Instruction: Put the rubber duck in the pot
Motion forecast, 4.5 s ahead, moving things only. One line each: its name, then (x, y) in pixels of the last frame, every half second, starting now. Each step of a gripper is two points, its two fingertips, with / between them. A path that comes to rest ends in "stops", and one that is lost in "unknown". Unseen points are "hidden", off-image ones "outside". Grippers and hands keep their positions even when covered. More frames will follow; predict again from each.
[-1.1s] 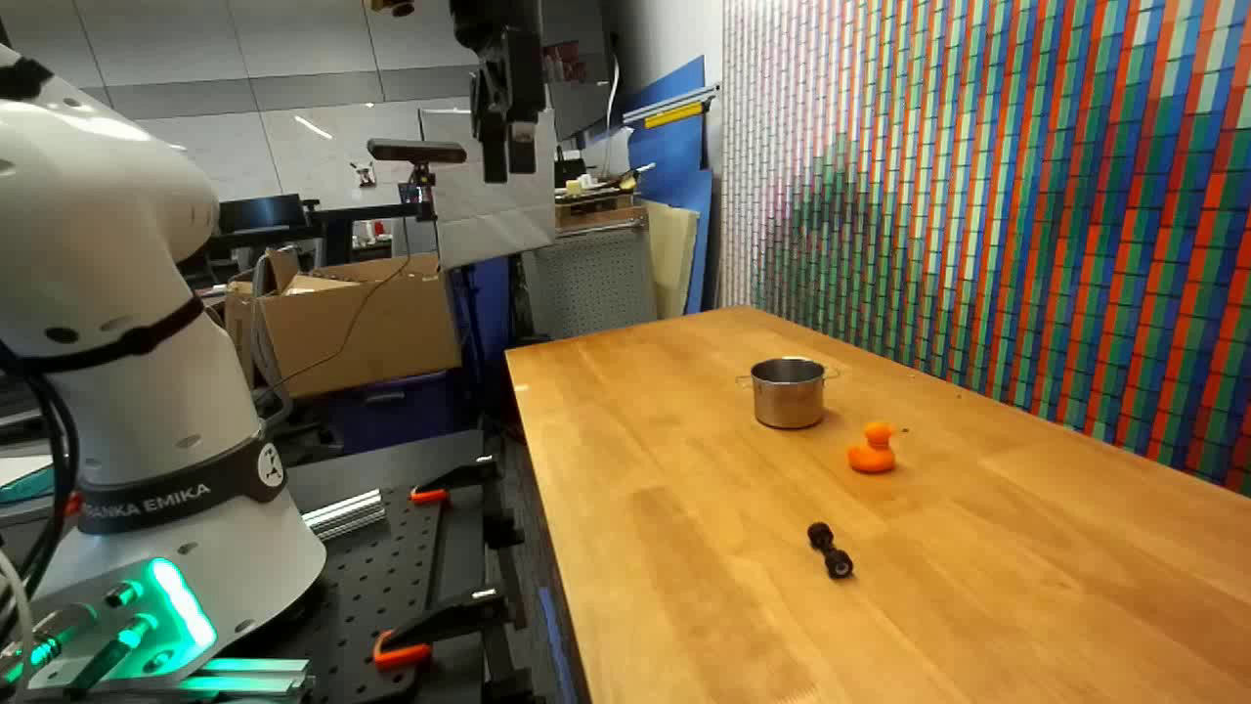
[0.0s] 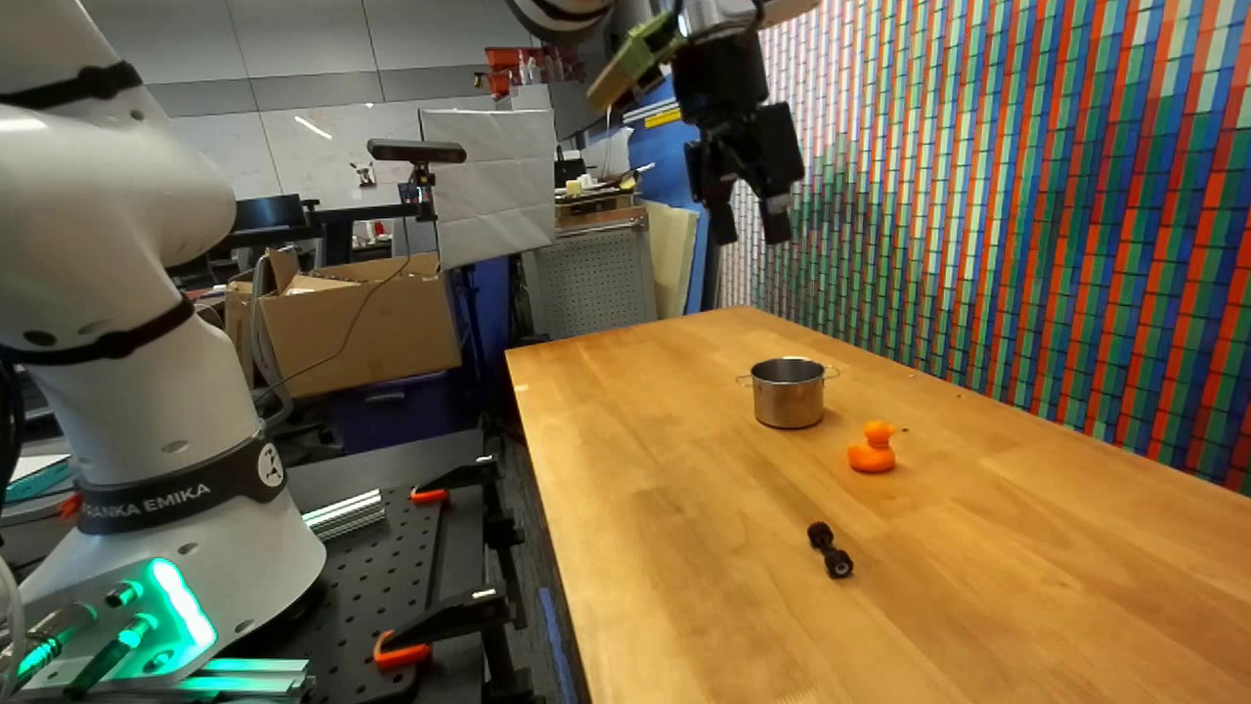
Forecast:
gripper: (776, 240)/(726, 243) (902, 365)/(850, 347) (921, 444)/(879, 417) (907, 471)/(870, 441) (889, 486)/(870, 468) (894, 457)/(880, 442) (852, 327)/(841, 317) (794, 328)/(785, 316) (791, 336)/(774, 312) (865, 236)/(827, 222)

